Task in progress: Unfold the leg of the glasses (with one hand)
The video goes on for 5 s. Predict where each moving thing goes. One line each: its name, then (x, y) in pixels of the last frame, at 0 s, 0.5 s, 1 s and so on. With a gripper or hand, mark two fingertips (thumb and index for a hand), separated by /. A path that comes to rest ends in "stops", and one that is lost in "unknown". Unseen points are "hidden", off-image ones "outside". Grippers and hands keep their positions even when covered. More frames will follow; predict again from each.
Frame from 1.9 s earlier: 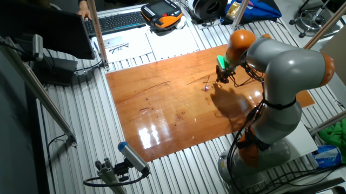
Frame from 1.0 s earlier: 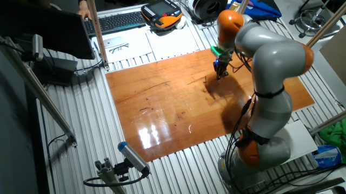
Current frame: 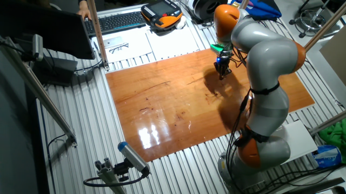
gripper: (220, 79)/(220, 79) (221, 78)/(221, 79) (219, 79)/(220, 79) (218, 80)/(218, 80) (216, 80)/(217, 80) (214, 80)/(216, 80) (212, 79)/(215, 81) (211, 79)/(214, 81) (214, 77)/(217, 79) (218, 76)/(219, 76) (221, 74)/(221, 74)

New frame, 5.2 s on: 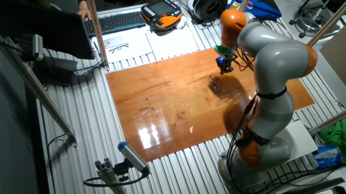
gripper: (221, 74)/(221, 74) (219, 74)/(219, 74) (216, 75)/(216, 75) (213, 75)/(213, 75) (211, 76)/(211, 76) (215, 73)/(215, 73) (216, 72)/(216, 72) (212, 74)/(212, 74) (211, 76)/(211, 76) (211, 77)/(211, 77) (209, 79)/(209, 79)

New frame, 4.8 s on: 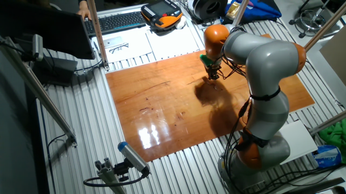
thin-framed glasses: (212, 85) (211, 86) (209, 87) (207, 89) (207, 89) (204, 90) (204, 92) stops
gripper: (210, 79)/(210, 79) (208, 81)/(208, 81) (207, 83)/(207, 83) (205, 85)/(205, 85) (204, 86)/(204, 86) (202, 86)/(202, 86) (203, 90)/(203, 90) (205, 93)/(205, 93) stops

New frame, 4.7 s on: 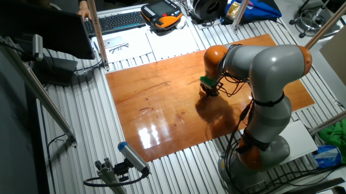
gripper: (207, 96)/(207, 96) (206, 93)/(206, 93) (203, 92)/(203, 92) (201, 91)/(201, 91) (200, 90)/(200, 90) (201, 89)/(201, 89) (201, 89)/(201, 89) (201, 89)/(201, 89) (200, 89)/(200, 89) (196, 89)/(196, 89) (194, 87)/(194, 87)

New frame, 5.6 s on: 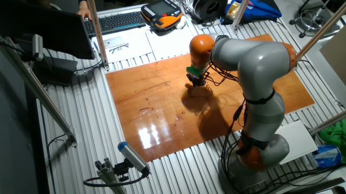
human hand: (91, 19)/(83, 21) (91, 19)/(83, 21) (91, 19)/(83, 21) (91, 19)/(83, 21) (91, 19)/(83, 21) (91, 19)/(83, 21) (91, 19)/(83, 21) (91, 19)/(83, 21) (91, 19)/(83, 21) (91, 19)/(83, 21) (98, 14)/(93, 17)
gripper: (194, 85)/(194, 85) (198, 86)/(198, 86) (202, 81)/(202, 81) (205, 77)/(205, 77) (208, 74)/(208, 74) (209, 74)/(209, 74) (210, 73)/(210, 73) stops

